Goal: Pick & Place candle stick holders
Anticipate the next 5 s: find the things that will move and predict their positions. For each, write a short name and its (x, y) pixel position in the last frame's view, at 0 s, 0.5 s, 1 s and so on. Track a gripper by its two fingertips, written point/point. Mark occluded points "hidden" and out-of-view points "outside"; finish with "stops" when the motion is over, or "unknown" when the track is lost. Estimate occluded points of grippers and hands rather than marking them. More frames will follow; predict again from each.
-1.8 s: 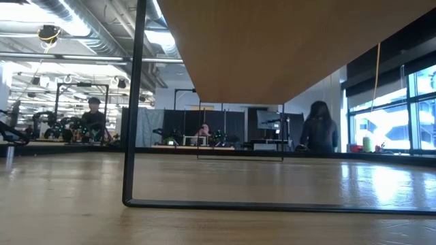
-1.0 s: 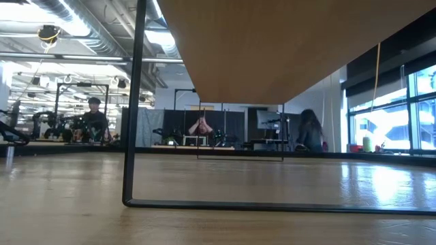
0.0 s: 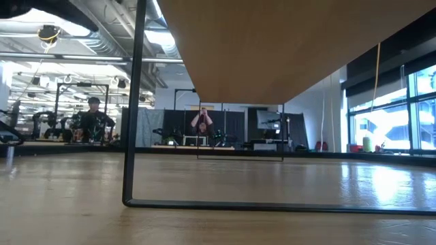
robot's left gripper: (96, 28)/(118, 2) (111, 47)/(136, 27) (106, 64)/(136, 43) (119, 66)/(148, 44) (133, 68)/(160, 47) (141, 72)/(167, 53) (144, 72)/(169, 53) (144, 72)/(169, 53) (150, 68)/(175, 47) (154, 61)/(178, 39) (149, 58)/(173, 34)
robot's right gripper: outside outside outside outside outside outside outside (365, 27)/(365, 27) (354, 23)/(354, 23) (336, 51)/(336, 51) (334, 65)/(334, 65)

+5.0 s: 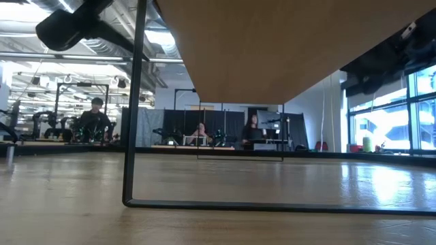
robot's left gripper: (149, 58)/(173, 34) (148, 59)/(173, 35) (149, 58)/(173, 34) (150, 56)/(174, 33) (151, 56)/(175, 32) (153, 37)/(173, 15) outside outside outside outside outside
robot's right gripper: (334, 65)/(334, 65) (344, 63)/(344, 63) (339, 69)/(339, 69) (335, 69)/(335, 69) (332, 62)/(332, 62) stops

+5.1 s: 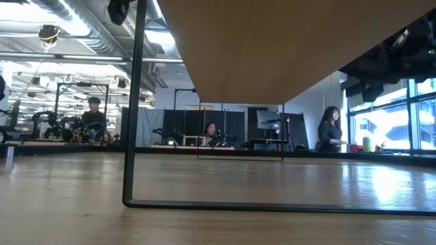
robot's left gripper: outside (125, 11)/(125, 11) (109, 36)/(109, 35) (109, 56)/(109, 56) stops

